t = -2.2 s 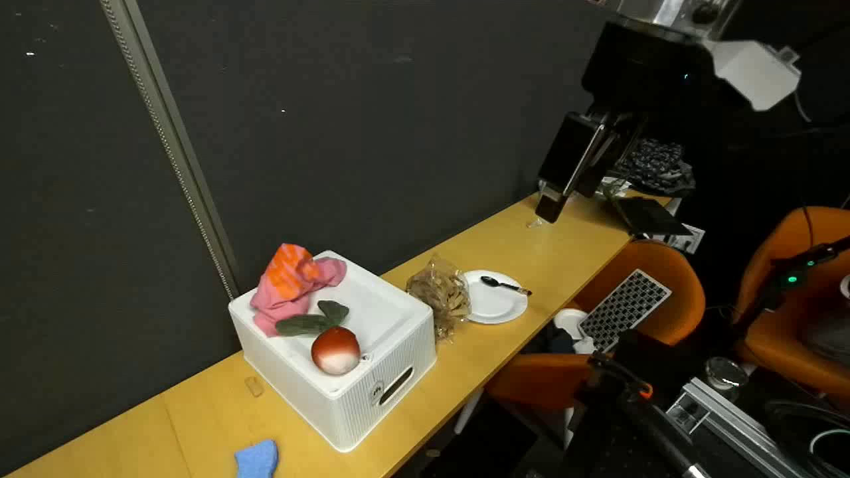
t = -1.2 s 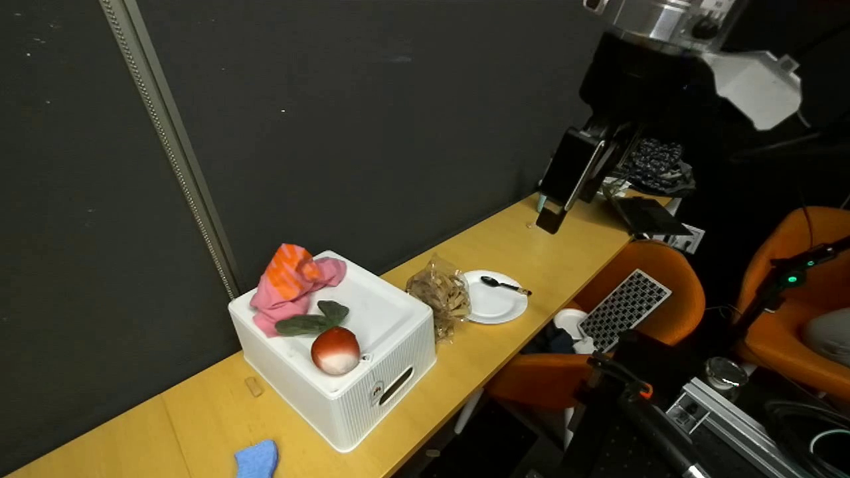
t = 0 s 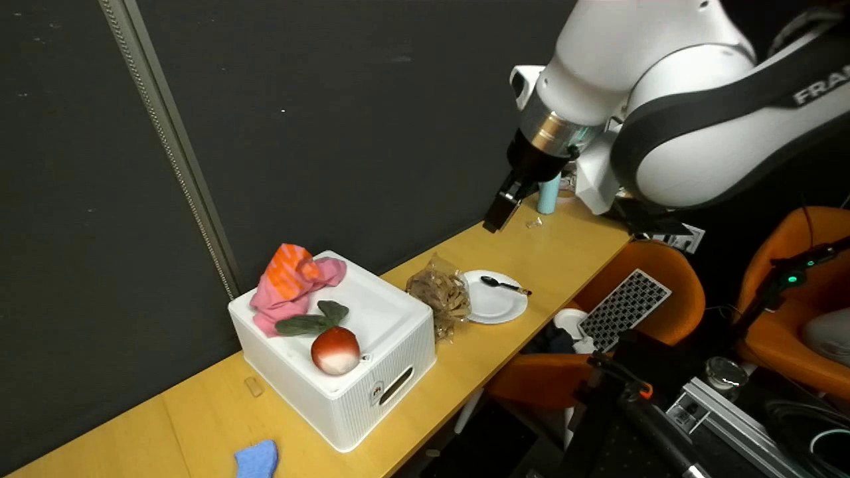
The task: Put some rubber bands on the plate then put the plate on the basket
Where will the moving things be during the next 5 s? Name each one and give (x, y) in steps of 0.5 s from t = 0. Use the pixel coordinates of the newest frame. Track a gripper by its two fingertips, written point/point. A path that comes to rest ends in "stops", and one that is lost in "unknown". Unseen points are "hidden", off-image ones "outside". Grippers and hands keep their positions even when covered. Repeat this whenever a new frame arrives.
gripper: (512, 191)/(490, 226) (460, 235)/(438, 266) (476, 246)/(452, 272) (470, 250)/(445, 273) (454, 273)/(429, 297) (468, 268)/(443, 292) (469, 270)/(444, 293) (460, 273)/(448, 283) (449, 284)/(449, 284) (443, 286)/(440, 288) (451, 279)/(434, 294)

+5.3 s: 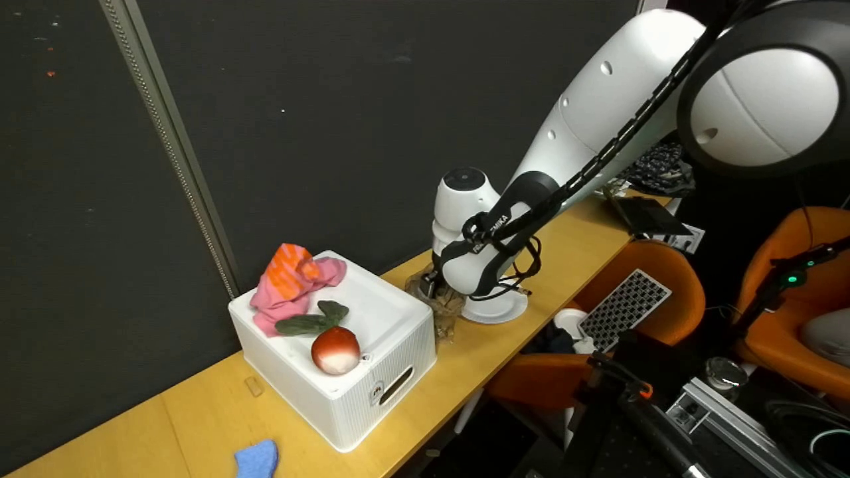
clump of tan rubber bands: (437, 291) (436, 291) (436, 292) (438, 288) (442, 276) (441, 269) (434, 268) (432, 266) (436, 255) (436, 252) (448, 240)
gripper: (455, 277)/(432, 297) (449, 280)/(426, 300) (437, 286)/(427, 294) (442, 284)/(438, 286) (452, 273)/(449, 275) (453, 263)/(449, 265) (440, 260)/(437, 262) (440, 263)/(436, 265) (442, 247)/(439, 249) (443, 250)/(439, 252) (451, 237)/(447, 238)

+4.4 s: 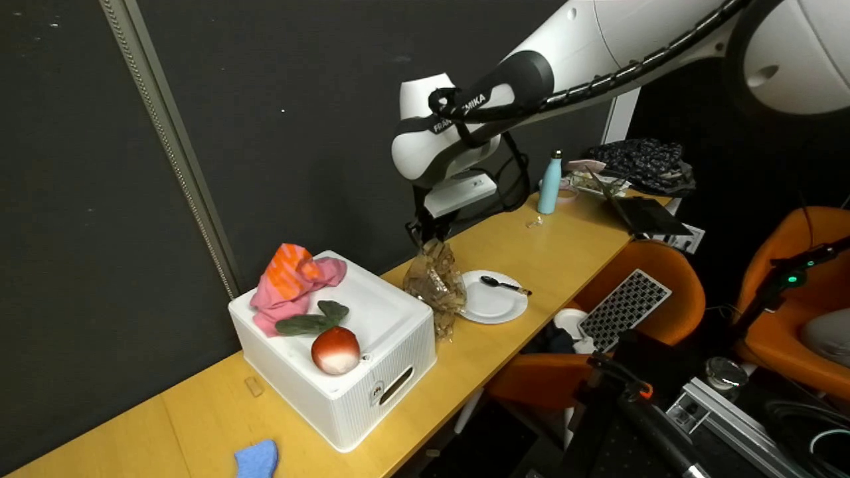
clump of tan rubber bands: (434, 254) (445, 243) (461, 228) (478, 235) (472, 259) (470, 277) (483, 285) (492, 293) stops
gripper: (441, 250)/(437, 252) (449, 241)/(445, 242) (466, 224)/(462, 226) (481, 231)/(478, 232) (473, 258)/(469, 260) (474, 277)/(471, 279) (491, 285)/(487, 287) (502, 279)/(493, 285) (509, 268)/(487, 283) (506, 260)/(481, 276) (508, 271)/(483, 288)

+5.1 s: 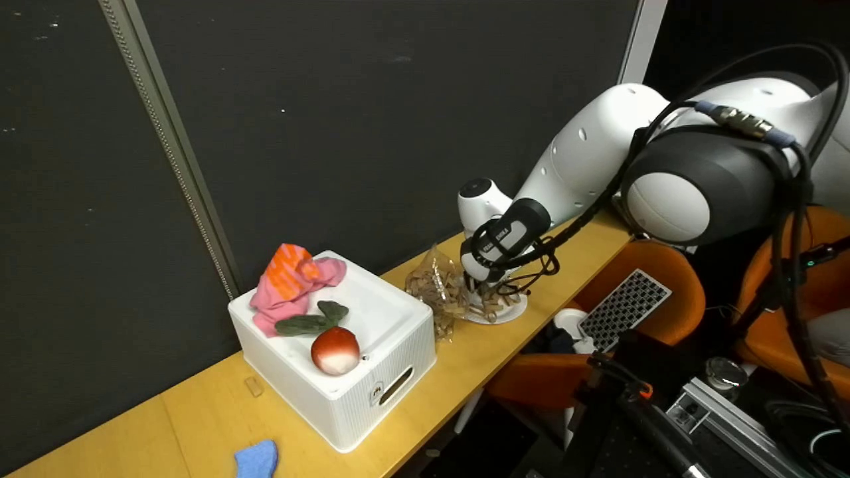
gripper: (506, 275)/(481, 292) (496, 288)/(472, 307) (503, 303)/(482, 326) (507, 300)/(489, 325) (497, 306)/(482, 332) (497, 302)/(483, 329) (500, 300)/(489, 323) (496, 310)/(492, 318) (499, 307)/(498, 309) (507, 300)/(507, 302) (519, 293)/(519, 295)

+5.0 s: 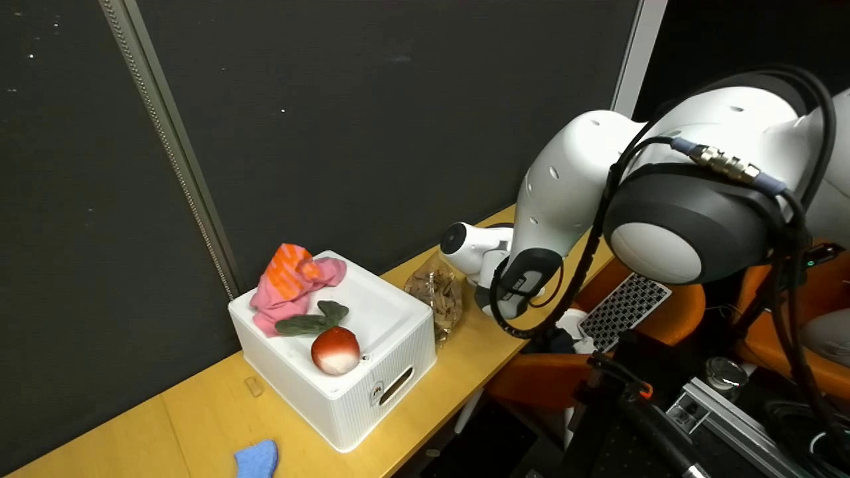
gripper: (519, 293)/(519, 295) (529, 287)/(529, 289) (534, 280)/(534, 282) (532, 266)/(532, 268) (529, 265)/(529, 267) (514, 272)/(514, 274) (511, 265)/(511, 267) (508, 262)/(508, 264) stops

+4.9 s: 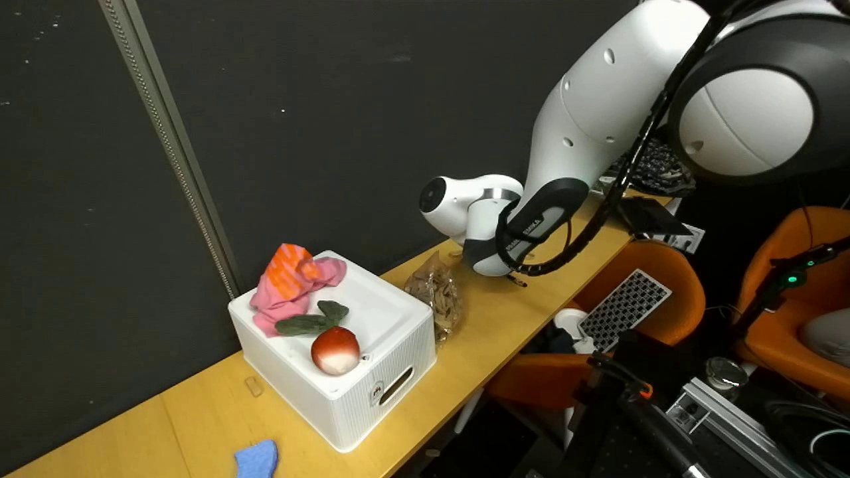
white paper plate: hidden hidden hidden hidden hidden hidden (375, 275) (373, 281) (375, 290) (377, 296) (369, 298)
gripper: (513, 259)/(512, 261) (506, 253)/(506, 255) (489, 241)/(489, 244) (458, 230)/(458, 232) (417, 245)/(417, 247) (390, 257)/(390, 260) (366, 274)/(366, 276) (356, 293)/(355, 296) (387, 303)/(387, 306) (383, 315)/(383, 317) (379, 311)/(376, 329)

